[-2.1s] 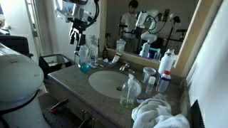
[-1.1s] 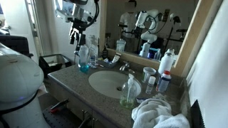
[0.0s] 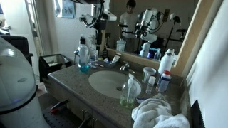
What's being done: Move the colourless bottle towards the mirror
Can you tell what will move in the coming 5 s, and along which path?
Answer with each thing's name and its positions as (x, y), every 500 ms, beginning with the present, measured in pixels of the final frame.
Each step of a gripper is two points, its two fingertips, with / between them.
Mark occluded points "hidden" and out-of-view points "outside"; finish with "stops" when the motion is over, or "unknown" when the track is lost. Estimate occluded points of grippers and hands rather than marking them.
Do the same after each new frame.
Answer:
clear soap pump bottle: (128, 93) (128, 93) (128, 93) (128, 93) (128, 93) (128, 93) (128, 93) (128, 93) (129, 92) (129, 91) (130, 89)
gripper: (98, 50)/(97, 44) (118, 55)/(119, 50) (128, 64)/(134, 59) (127, 74)/(140, 71) (120, 77)/(136, 77) (124, 76)/(141, 75) (124, 77)/(140, 75) (124, 77)/(140, 75) (125, 79)/(138, 77) (130, 80)/(134, 79) (130, 79)/(135, 78)

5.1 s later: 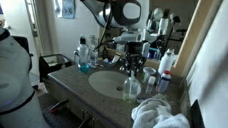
clear soap pump bottle: (130, 89) (131, 73) (129, 61) (129, 57) (133, 58) (137, 62) (139, 65) stops
gripper: (130, 76)/(135, 76) (132, 62)/(136, 61) (127, 48)/(130, 47) (128, 46)/(130, 45) (134, 49)/(134, 47) (138, 53)/(139, 52) (141, 58)/(141, 56) (141, 61)/(141, 59) (140, 61)/(140, 59) (140, 59)/(140, 58) (142, 60)/(142, 59)

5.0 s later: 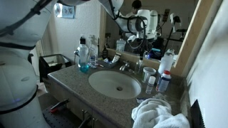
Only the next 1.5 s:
gripper: (142, 60)/(142, 59) (142, 60)/(143, 57) (143, 58)/(143, 54) (144, 50)/(145, 46)

